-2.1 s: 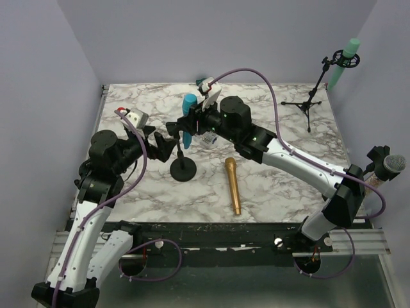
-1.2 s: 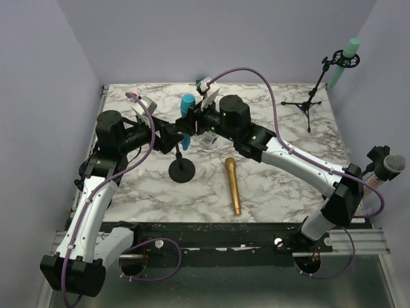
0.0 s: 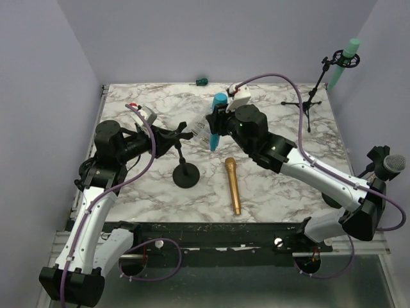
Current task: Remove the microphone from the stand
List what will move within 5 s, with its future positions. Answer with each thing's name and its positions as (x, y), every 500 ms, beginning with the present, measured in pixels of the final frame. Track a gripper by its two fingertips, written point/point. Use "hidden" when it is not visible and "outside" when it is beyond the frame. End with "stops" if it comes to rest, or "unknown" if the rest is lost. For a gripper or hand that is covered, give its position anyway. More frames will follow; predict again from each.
blue microphone: (217, 121) (215, 164) (220, 185) (220, 186) (218, 184) stops
black round-base stand with spring clip: (184, 160) (184, 166) (184, 167) stops
robot's left gripper: (174, 133)/(178, 137) (173, 135)/(178, 140) (173, 137)/(178, 141) (173, 137)/(178, 141) (173, 137)/(178, 141) (174, 137)/(178, 141) (173, 136)/(180, 143) (171, 132)/(185, 147) (172, 133)/(186, 148) (171, 135)/(182, 136) (176, 141)/(181, 138)
robot's right gripper: (208, 115)/(219, 113) (207, 158)/(217, 155) (211, 175)/(221, 174) (212, 176)/(221, 176) (211, 174)/(221, 174) (208, 172)/(222, 171) (208, 156)/(226, 155) (215, 157)/(234, 156) (221, 152)/(241, 152) (227, 153)/(247, 152) (231, 153)/(251, 153)

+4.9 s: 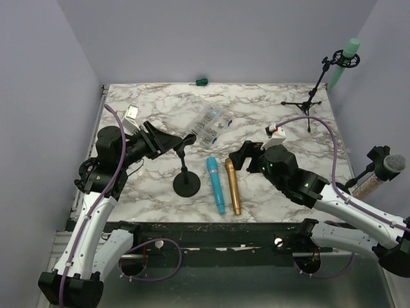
black round-base stand with spring clip: (186, 169) (185, 171) (185, 174) (184, 175) (184, 175) (184, 175) (184, 175) (175, 168) (155, 154) (127, 151) (111, 151)
robot's left gripper: (176, 141)/(181, 138) (177, 141)/(181, 139) (176, 152)/(180, 150) (173, 156)/(183, 154) (168, 149)/(184, 152) (181, 146)/(198, 158) (183, 150)/(194, 158) (181, 149)/(184, 151) (151, 128)/(155, 129) (113, 126)/(116, 125) (95, 130)/(97, 129)
robot's right gripper: (231, 153)/(251, 153) (231, 153)/(252, 153) (231, 155)/(251, 154) (231, 156)/(251, 155) (231, 157)/(251, 157) (231, 158)/(251, 157) (231, 158)/(252, 157) (232, 159)/(252, 158) (233, 158)/(254, 158) (232, 159)/(253, 159) (229, 162)/(250, 160)

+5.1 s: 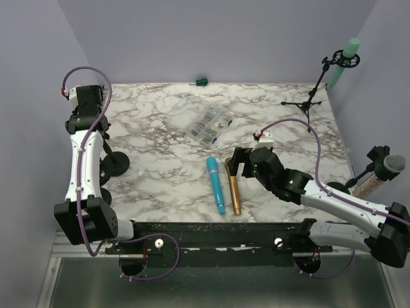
robot's left gripper: (93, 131)/(95, 129) (83, 132)/(85, 130) (84, 134)/(86, 132) (76, 136)/(89, 125) (81, 132)/(97, 119) (146, 119)/(165, 120) (174, 126)/(191, 138) (184, 132)/(200, 145) (190, 136)/(205, 149) (194, 138)/(208, 153) (197, 141)/(211, 156)
robot's right gripper: (229, 162)/(250, 160) (229, 161)/(250, 160) (230, 160)/(251, 159) (230, 160)/(251, 159) (229, 159)/(250, 158) (228, 152)/(250, 151) (246, 127)/(272, 130) (287, 87)/(311, 98) (323, 101)/(351, 116) (338, 131)/(364, 149) (358, 145)/(381, 168)

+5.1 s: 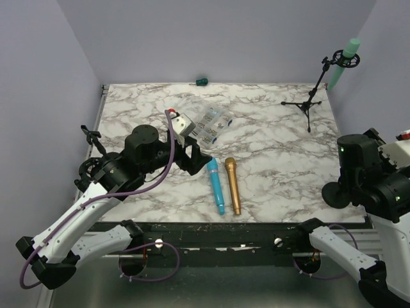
black round-base stand with cup holder: (354, 179) (354, 179) (354, 179) (354, 179) (354, 179) (354, 179) (354, 179) (354, 179) (354, 179) (345, 169) (312, 148)
robot's left gripper: (198, 141)/(211, 156) (200, 144)/(214, 160) (203, 149)/(216, 165) (202, 148)/(216, 165) (203, 150)/(217, 167) (205, 150)/(219, 167) stops
robot's right gripper: (364, 145)/(387, 169) (382, 145)/(407, 170) (373, 142)/(397, 165) (368, 138)/(391, 162) (366, 137)/(388, 160) (362, 122)/(389, 142) (385, 108)/(409, 129) (397, 135)/outside (387, 144)/(406, 170) (386, 144)/(399, 158) (337, 113)/(353, 120)

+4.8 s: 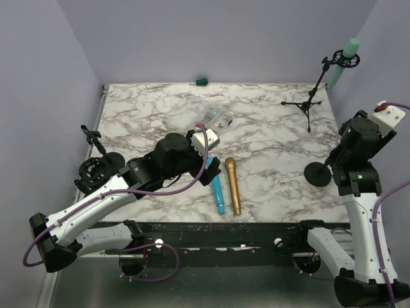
glittery microphone with silver head: hidden (310, 119) (296, 119) (287, 119) stops
black round-base stand with cup holder: (333, 158) (288, 136) (277, 138) (269, 139) stops
robot's left gripper: (206, 152)/(221, 170) (207, 153)/(222, 171) (221, 148)/(236, 166) (256, 112)/(270, 132) (272, 104)/(284, 123) (278, 104)/(288, 122) (272, 109)/(281, 126) (253, 107)/(265, 128) (261, 101)/(270, 120) (272, 103)/(280, 121) (278, 109)/(281, 114)
robot's right gripper: (362, 125)/(378, 136) (310, 102)/(325, 104) (288, 102)/(302, 100) (287, 102)/(300, 100) (286, 103)/(299, 101) (285, 103)/(298, 101) (286, 103)/(299, 101) (286, 103)/(299, 101) (285, 103)/(299, 101) (285, 103)/(298, 101) (287, 100)/(300, 100)

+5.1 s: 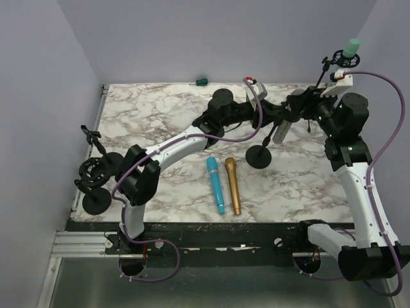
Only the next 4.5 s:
glittery microphone with silver head: (288, 117) (307, 80) (303, 81) (283, 93) (246, 124) (209, 159) (198, 175) (198, 175) (200, 179) (202, 181)
robot's left gripper: (278, 109)/(280, 114) (277, 109)/(280, 116) (271, 109)/(281, 126) (229, 103)/(243, 125) (167, 96)/(193, 113) (132, 108)/(163, 116) (135, 109)/(166, 117) stops
robot's right gripper: (290, 95)/(303, 95) (309, 55)/(325, 54) (314, 53)/(330, 51) (296, 65)/(306, 63) (224, 102)/(231, 101) (191, 143)/(202, 143) (187, 157)/(199, 156) (189, 154)/(200, 155) (191, 159)/(202, 160) (192, 161)/(203, 163)

